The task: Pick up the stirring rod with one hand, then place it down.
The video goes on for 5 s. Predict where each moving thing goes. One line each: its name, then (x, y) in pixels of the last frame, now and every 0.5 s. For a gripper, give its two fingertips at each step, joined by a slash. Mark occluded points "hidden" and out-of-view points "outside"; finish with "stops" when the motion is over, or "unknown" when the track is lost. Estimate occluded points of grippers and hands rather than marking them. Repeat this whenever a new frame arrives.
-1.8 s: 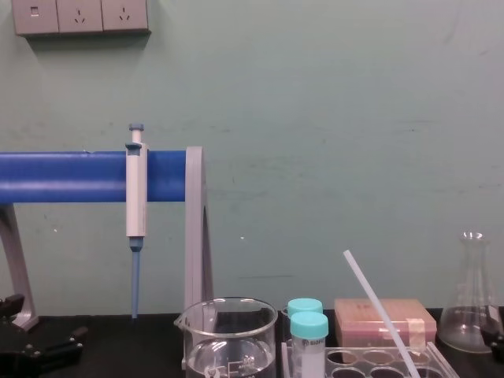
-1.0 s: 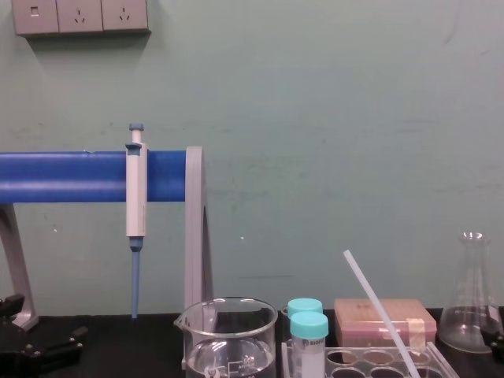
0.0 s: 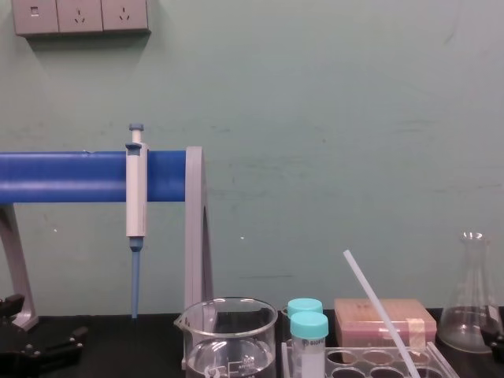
right black gripper: (484, 333)/(502, 303) (484, 333)/(502, 303) (479, 325)/(502, 295) (439, 288)/(483, 260) (384, 265)/(429, 243) (349, 267)/(385, 253) (337, 292)/(369, 283) (337, 295)/(369, 286) (342, 294)/(365, 287) (348, 292)/(361, 288) (355, 288)/(361, 286)

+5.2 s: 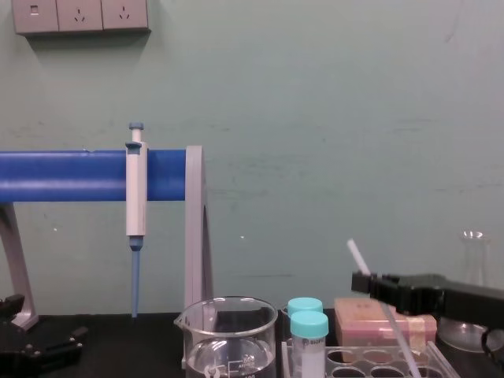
white stirring rod: (395, 329) (391, 257) (406, 183) (432, 221) (433, 229) stops
right black gripper: (355, 282)/(361, 280) (358, 201)/(365, 198) (377, 132)/(386, 127) (407, 165)/(416, 161) (408, 174)/(417, 169) stops

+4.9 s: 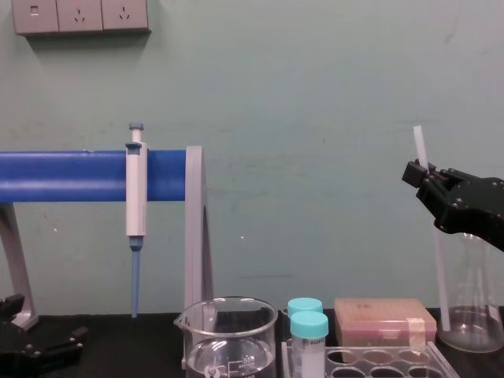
white stirring rod: (432, 228) (432, 228) (432, 228) (429, 230) (424, 236) (416, 249) (409, 262) (404, 277) (402, 294) (400, 311) (399, 322)
right black gripper: (406, 173)/(415, 169) (406, 173)/(415, 169) (406, 173)/(415, 169) (403, 174)/(412, 170) (397, 179)/(406, 175) (388, 191)/(396, 186) (381, 203)/(389, 199) (374, 217)/(383, 212) (372, 234)/(380, 230) (370, 252)/(378, 248) (365, 267)/(373, 263)

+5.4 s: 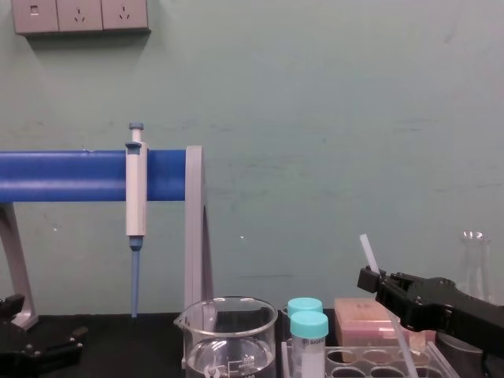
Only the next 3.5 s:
right black gripper: (361, 279)/(369, 275) (358, 278)/(369, 273) (350, 280)/(372, 269) (343, 283)/(379, 267) (356, 238)/(397, 218) (404, 252)/(435, 231) (453, 267)/(473, 243) (491, 279)/(502, 253)

